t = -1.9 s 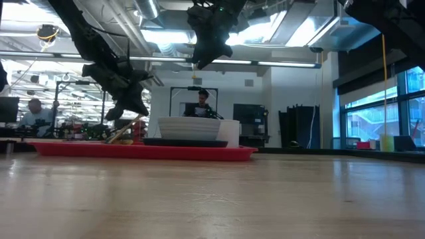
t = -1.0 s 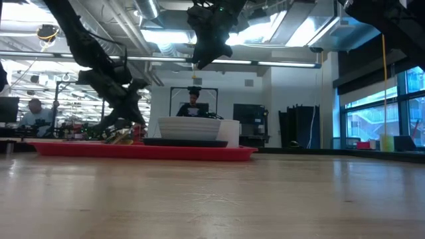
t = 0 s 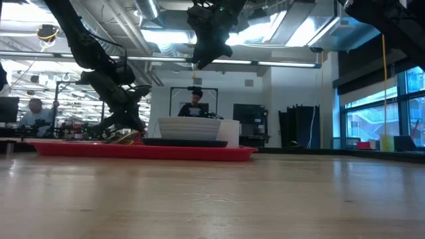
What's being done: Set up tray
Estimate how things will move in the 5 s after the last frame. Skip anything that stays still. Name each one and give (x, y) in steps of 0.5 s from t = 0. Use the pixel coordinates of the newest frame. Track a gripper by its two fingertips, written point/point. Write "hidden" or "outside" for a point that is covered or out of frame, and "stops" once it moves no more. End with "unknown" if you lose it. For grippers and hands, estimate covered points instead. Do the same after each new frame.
robot's left gripper: (142, 132)/(142, 132) (140, 134)/(143, 132) (148, 121)/(150, 119) (149, 128)/(149, 128) (143, 137)/(144, 137) (144, 138)/(144, 138) (140, 146)/(140, 146) (138, 147)/(138, 147) (135, 148)/(135, 148) (134, 148)/(135, 148) (133, 133)/(134, 133)

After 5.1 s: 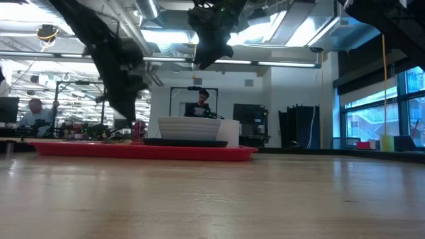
robot's left gripper: (132, 124)/(134, 124) (127, 53)/(129, 51) (101, 38)/(103, 35) (101, 61)/(103, 58) (102, 60)/(103, 56) (113, 68)/(114, 64) (116, 79)/(117, 75) stops
robot's right gripper: (195, 65)/(200, 70) (200, 45)/(205, 51) outside/(205, 10) outside/(288, 15) (334, 2)/(324, 17) (341, 19)/(330, 32) (329, 52)/(324, 62) (324, 77)/(323, 85) stops

